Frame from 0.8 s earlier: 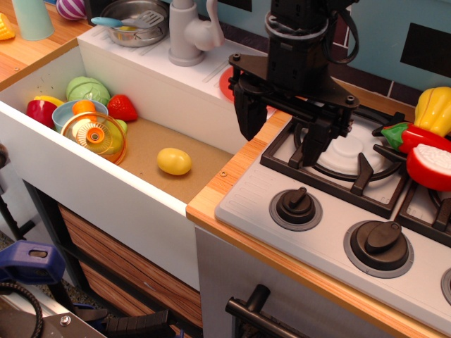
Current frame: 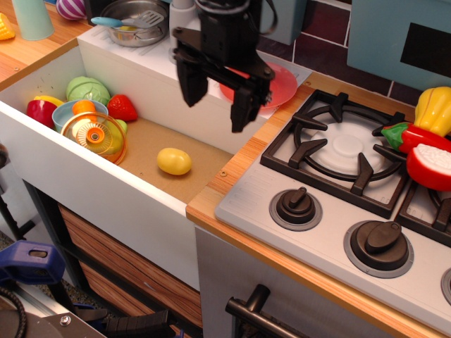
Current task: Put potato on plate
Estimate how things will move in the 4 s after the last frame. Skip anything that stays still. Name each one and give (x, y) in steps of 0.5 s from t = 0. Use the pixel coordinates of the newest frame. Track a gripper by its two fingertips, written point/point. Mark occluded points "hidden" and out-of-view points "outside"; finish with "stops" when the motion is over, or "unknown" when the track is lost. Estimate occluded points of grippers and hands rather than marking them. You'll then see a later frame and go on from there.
yellow toy potato: (174, 161) (174, 161) (174, 161) (174, 161) (177, 162) (180, 161) (180, 159) (200, 100) (218, 62)
black robot gripper: (191, 106)/(237, 132) (172, 124)/(205, 149) (172, 131)/(196, 155) (168, 139)/(187, 164) (162, 151)/(179, 176) (164, 156)/(180, 179) (168, 156)/(185, 178) (185, 102)/(208, 121) (203, 65)/(226, 84)

